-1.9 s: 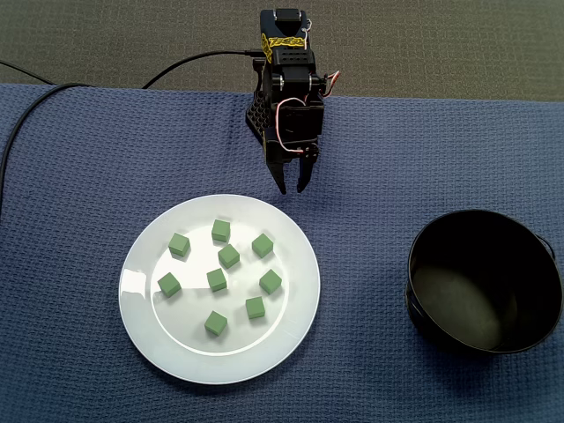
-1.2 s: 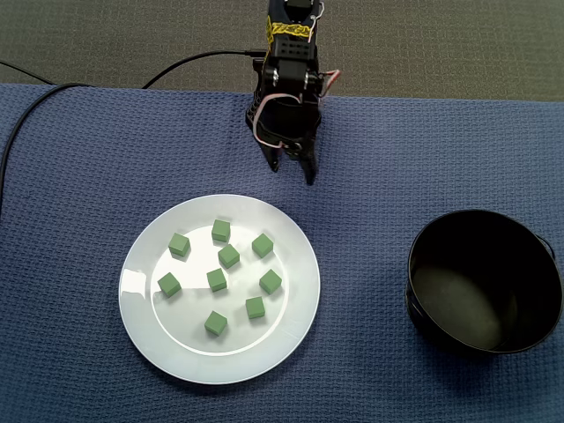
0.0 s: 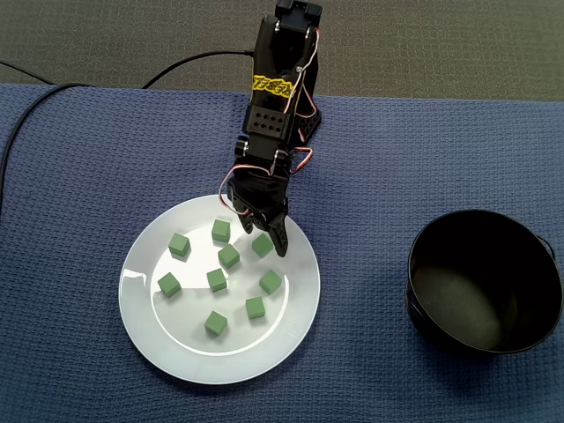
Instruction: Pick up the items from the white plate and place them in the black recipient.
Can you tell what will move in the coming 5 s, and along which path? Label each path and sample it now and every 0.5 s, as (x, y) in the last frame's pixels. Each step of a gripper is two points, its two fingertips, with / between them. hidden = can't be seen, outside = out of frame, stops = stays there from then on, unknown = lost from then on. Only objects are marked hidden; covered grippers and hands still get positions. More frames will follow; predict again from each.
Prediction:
green cube: (263, 245) (263, 245) (267, 237) (316, 242) (394, 257) (439, 277) (435, 294) stops
gripper: (247, 235)/(265, 254) (252, 245)/(266, 260) (252, 244)/(254, 246) (336, 217)/(338, 219) (420, 257)/(423, 259) (432, 267)/(442, 270) (376, 251)/(420, 252) (224, 212)/(259, 224) (189, 226)/(221, 238) (198, 231)/(222, 239) (197, 237)/(203, 240)

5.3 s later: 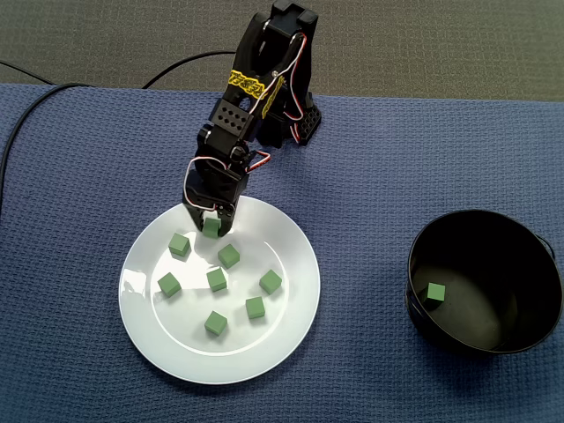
green cube: (211, 227) (261, 200) (456, 214) (471, 273) (462, 267) stops
green cube: (229, 256) (229, 256) (229, 256) (229, 256) (229, 256) (229, 256) (229, 257) (228, 258) (226, 253) (254, 236) (398, 224)
gripper: (198, 235)/(201, 236) (253, 206)/(255, 207) (448, 224)/(452, 224) (469, 267)/(492, 264) (322, 261)/(355, 270) (232, 233)/(240, 261) (222, 241)/(232, 266) (217, 251)/(226, 272) (217, 252)/(218, 255) (219, 233)/(220, 236) (407, 215)/(410, 215)

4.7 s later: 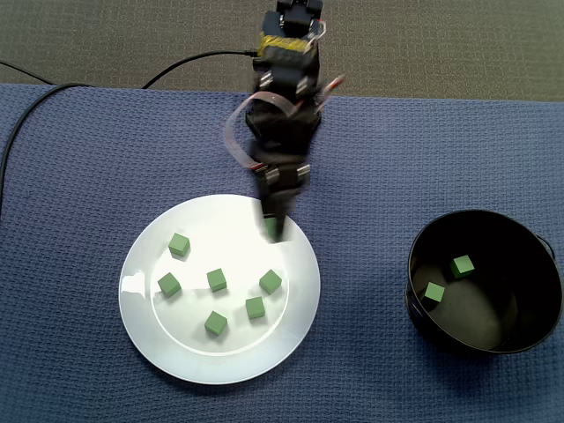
green cube: (274, 226) (480, 222) (464, 289) (478, 323) (478, 323) (478, 323) (478, 323) (478, 323) (478, 323) (478, 323) (480, 338)
green cube: (271, 282) (271, 282) (271, 282) (271, 282) (271, 282) (271, 282) (271, 282) (265, 264) (363, 209) (477, 213) (489, 262)
gripper: (263, 230)/(264, 232) (469, 230)/(472, 229) (460, 264)/(484, 266) (304, 261)/(329, 285) (259, 271)/(271, 302) (242, 264)/(256, 291) (254, 268)/(269, 291) (257, 268)/(259, 270) (319, 222)/(321, 223) (486, 208)/(489, 207) (463, 275)/(489, 277)

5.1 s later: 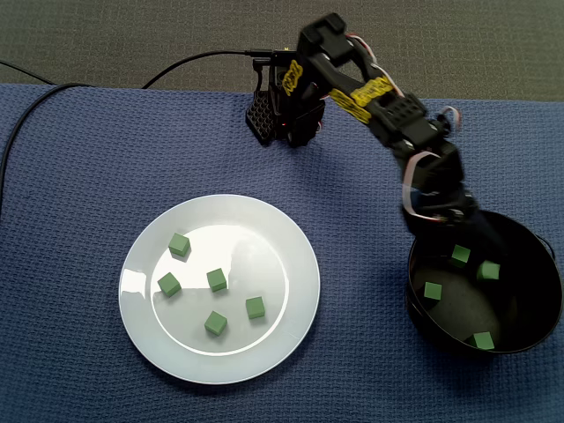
green cube: (255, 308) (255, 308) (255, 308) (255, 307) (254, 303) (254, 301) (256, 298) (259, 290) (323, 264) (452, 240) (492, 247)
gripper: (454, 270)/(490, 273) (281, 273)/(289, 300) (247, 279)/(244, 318) (242, 288)/(242, 318) (242, 291)/(242, 299) (245, 285)/(242, 309) (254, 281)/(249, 298) (255, 281)/(255, 284) (280, 274)/(280, 277) (485, 229)/(488, 228) (486, 263)/(489, 262)

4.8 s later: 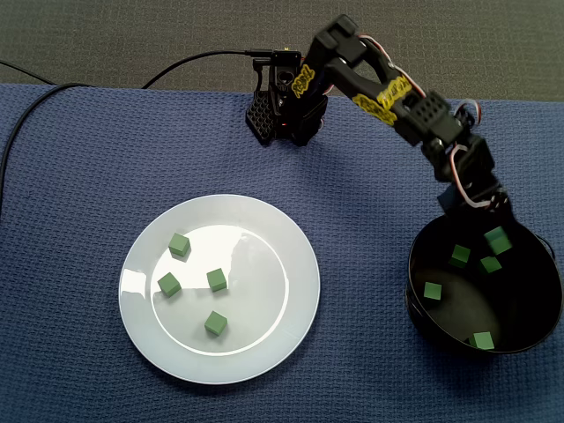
green cube: (497, 241) (484, 256) (471, 272) (464, 281) stops
green cube: (179, 244) (179, 244) (179, 244) (179, 244) (179, 244) (179, 244) (179, 244) (178, 244) (170, 245) (239, 252) (438, 265)
gripper: (495, 255)/(499, 254) (469, 272)/(480, 270) (335, 252)/(365, 249) (178, 217)/(201, 230) (151, 222)/(173, 239) (162, 235)/(182, 251) (163, 240)/(180, 253) (163, 244)/(175, 254) (147, 246)/(149, 248) (213, 253)/(215, 252) (467, 257)/(470, 255)

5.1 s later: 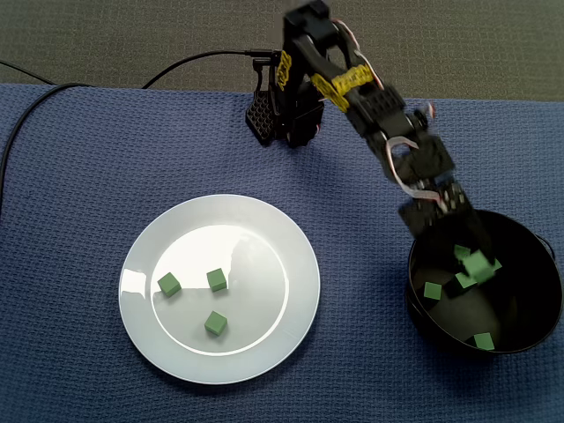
green cube: (478, 267) (486, 297) (492, 315) stops
green cube: (217, 279) (217, 279) (217, 279) (217, 279) (217, 279) (217, 279) (217, 279) (228, 273) (286, 252) (383, 215) (495, 250)
gripper: (470, 273)/(474, 272) (456, 284)/(474, 282) (378, 276)/(418, 271) (230, 267)/(264, 277) (173, 271)/(192, 289) (193, 244)/(194, 268) (213, 262)/(214, 287) (210, 269)/(211, 274) (200, 267)/(200, 269) (374, 217)/(378, 216) (485, 257)/(489, 256)

